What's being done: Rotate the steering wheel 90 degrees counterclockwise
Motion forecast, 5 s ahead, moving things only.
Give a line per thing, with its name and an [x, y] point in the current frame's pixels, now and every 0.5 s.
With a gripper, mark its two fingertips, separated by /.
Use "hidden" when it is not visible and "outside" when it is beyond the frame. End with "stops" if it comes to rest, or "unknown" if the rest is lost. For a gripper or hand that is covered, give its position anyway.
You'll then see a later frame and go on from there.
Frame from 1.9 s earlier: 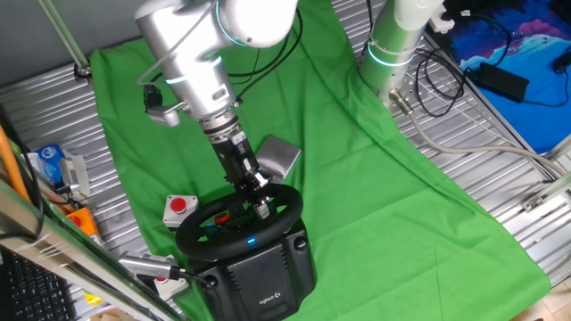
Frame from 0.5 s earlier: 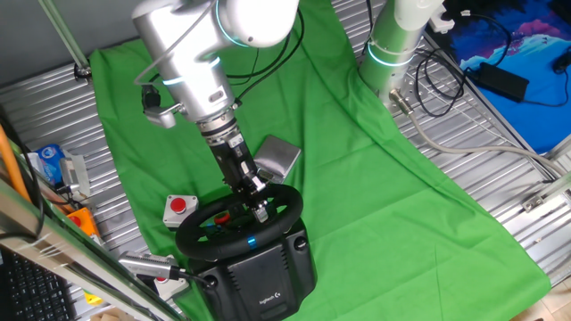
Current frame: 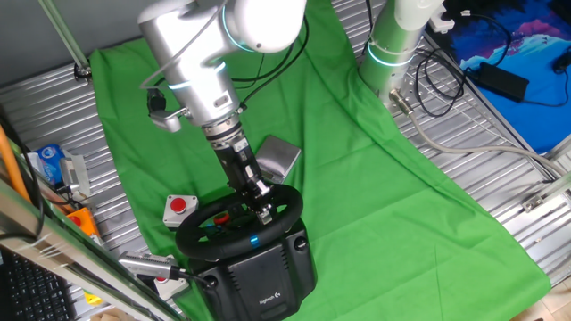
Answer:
gripper: [267, 221]/[267, 221] [267, 221]/[267, 221] [268, 219]/[268, 219] [267, 217]/[267, 217] [268, 216]/[268, 216] [258, 211]/[258, 211] [245, 206]/[245, 206] [236, 204]/[236, 204] stops

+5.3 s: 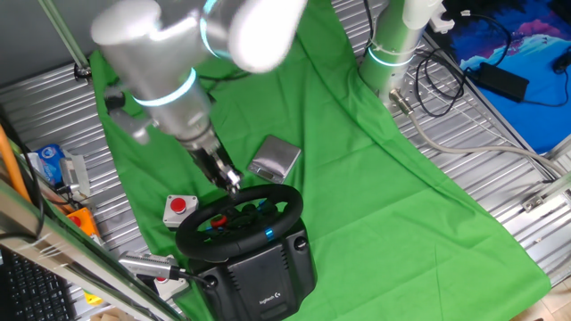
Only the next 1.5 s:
gripper: [235, 195]/[235, 195] [228, 164]/[228, 164] [226, 156]/[226, 156] [226, 156]/[226, 156]

